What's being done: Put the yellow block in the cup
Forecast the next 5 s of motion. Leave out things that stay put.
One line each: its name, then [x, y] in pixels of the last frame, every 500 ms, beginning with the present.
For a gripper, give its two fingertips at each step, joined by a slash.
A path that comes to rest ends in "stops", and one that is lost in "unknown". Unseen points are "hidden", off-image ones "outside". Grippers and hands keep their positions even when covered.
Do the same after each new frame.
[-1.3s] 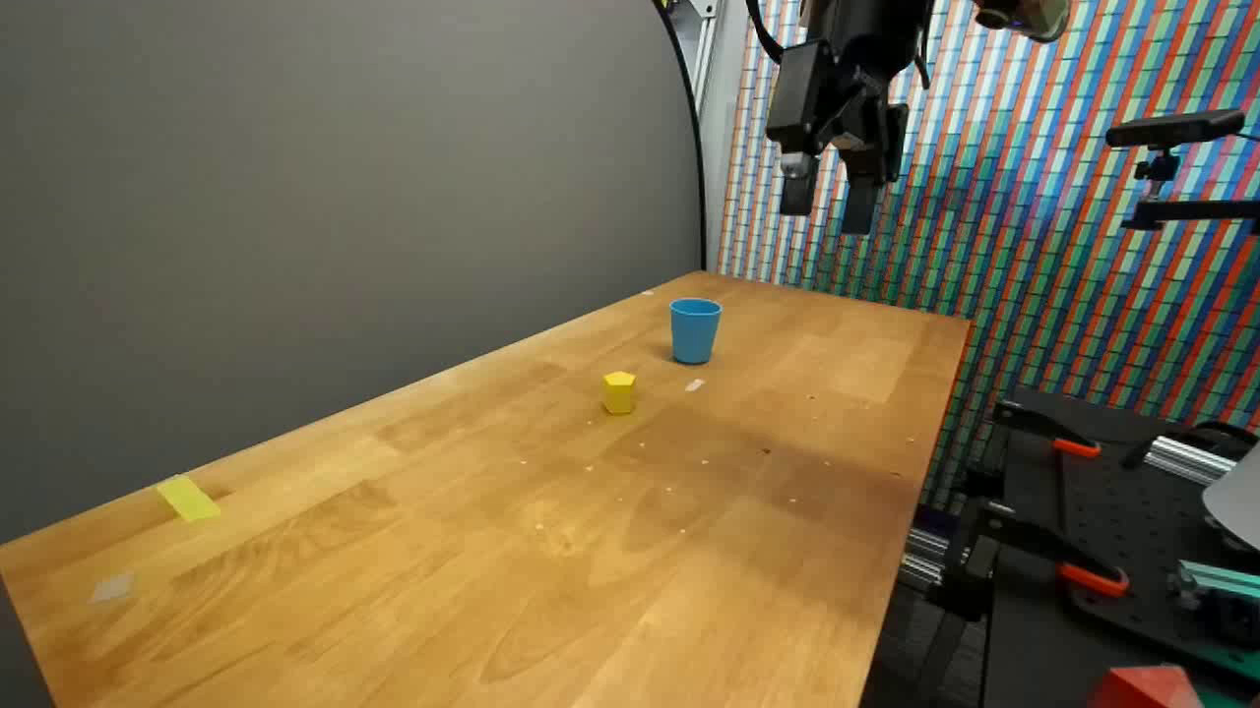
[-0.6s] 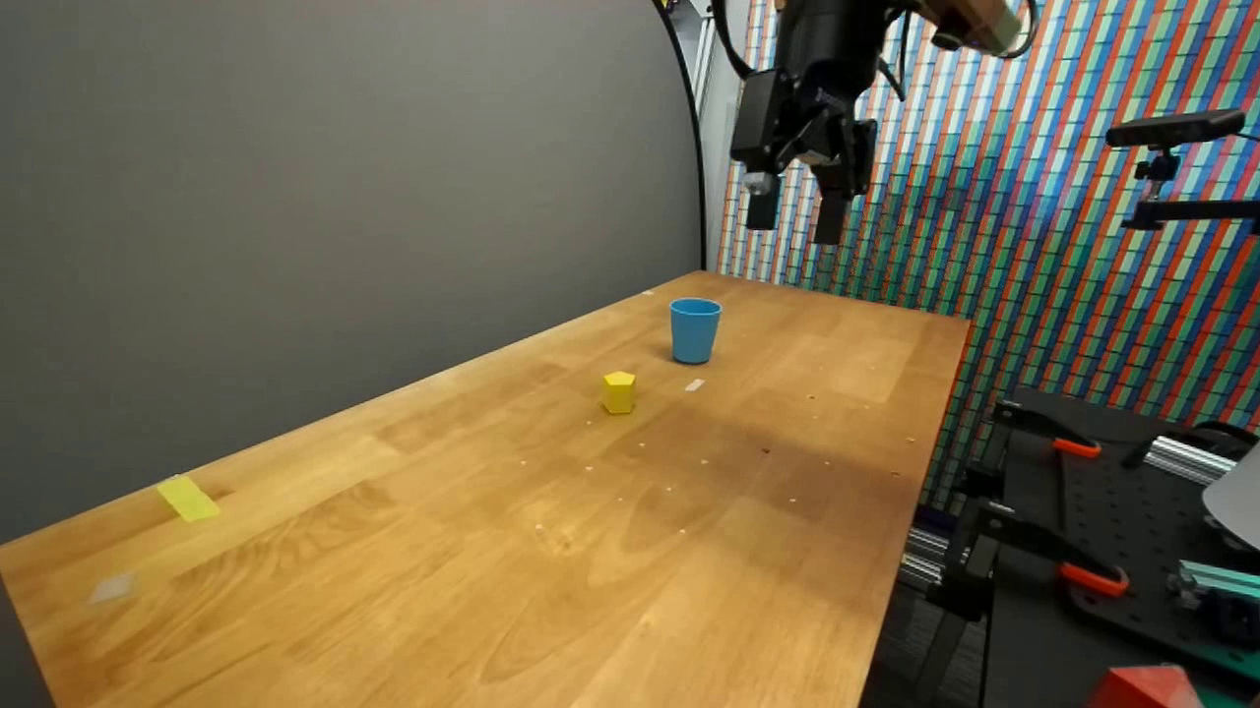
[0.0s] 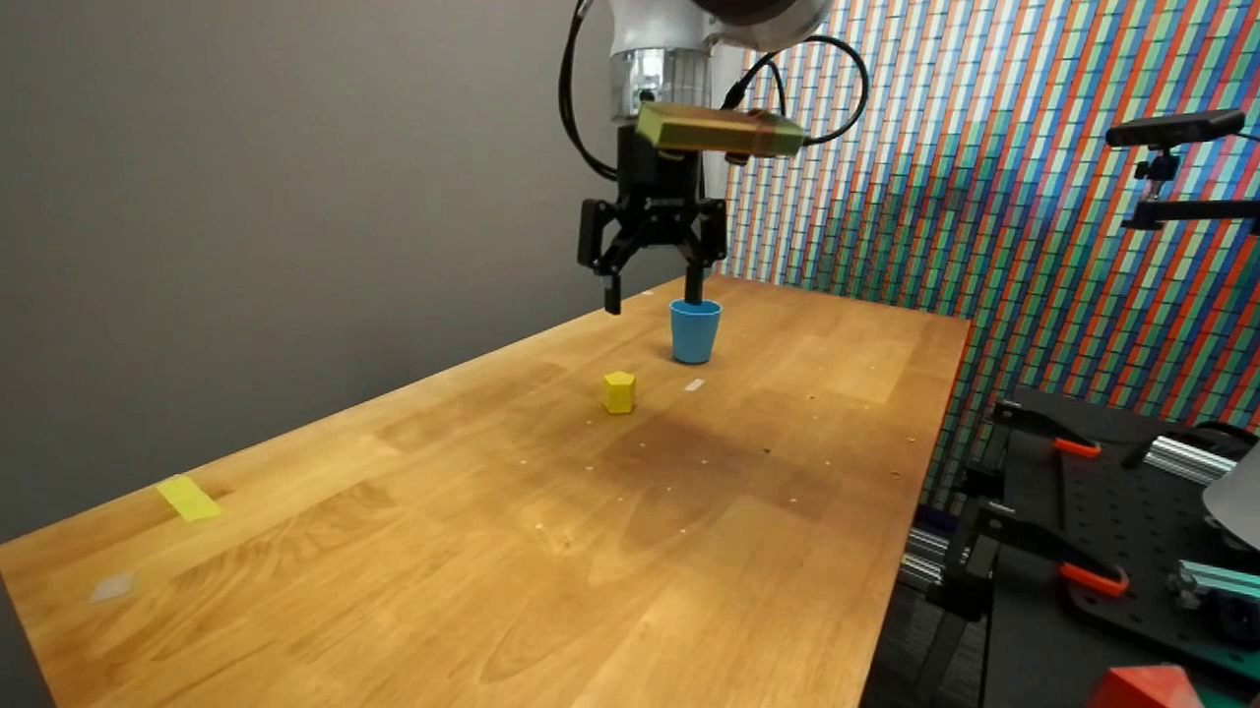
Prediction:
yellow block: [618, 393] [618, 393] [618, 393] [617, 392] [616, 319] [659, 273] [687, 272] [709, 273] hidden hidden hidden
gripper: [689, 305]/[616, 314] [647, 356]/[578, 372] [647, 376]/[584, 391] [636, 398]/[605, 404] [636, 328]/[605, 329] [679, 282]/[649, 281] [719, 283]/[692, 282] [730, 282]/[702, 280] [736, 279]/[682, 276] [707, 251]/[641, 249] [716, 183]/[637, 189]

